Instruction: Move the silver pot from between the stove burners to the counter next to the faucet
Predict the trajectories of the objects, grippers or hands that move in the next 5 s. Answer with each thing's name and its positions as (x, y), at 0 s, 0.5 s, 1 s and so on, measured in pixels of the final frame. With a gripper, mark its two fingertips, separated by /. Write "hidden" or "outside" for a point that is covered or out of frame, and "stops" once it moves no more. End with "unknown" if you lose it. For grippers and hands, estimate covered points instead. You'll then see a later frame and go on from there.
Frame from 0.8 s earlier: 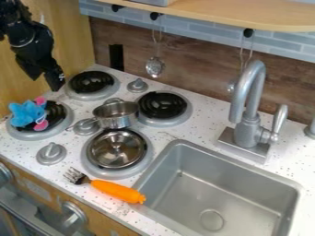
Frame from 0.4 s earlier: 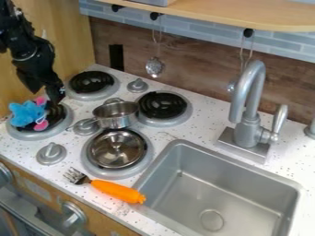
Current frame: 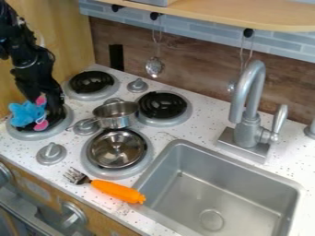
black robot gripper: (35, 105)/(57, 116) (37, 103)/(59, 111) (37, 102)/(61, 108) (45, 103)/(68, 109) (61, 97)/(82, 104) (86, 96)/(106, 103) (85, 101)/(106, 108) (86, 110)/(108, 115) (87, 118)/(107, 121) (92, 118)/(100, 119) (94, 118)/(99, 119)

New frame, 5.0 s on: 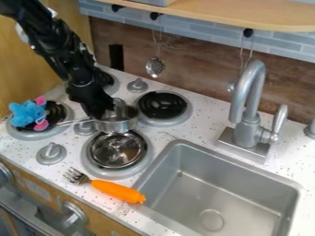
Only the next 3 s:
small silver pot: (113, 119) (138, 122) (162, 125) (186, 128) (191, 131) stops
black robot gripper: (94, 118)/(99, 119) (118, 120)/(123, 120) (142, 121)/(148, 122) (166, 123)/(172, 123) (165, 125)/(178, 128) (158, 125)/(179, 131) (155, 119)/(177, 126)

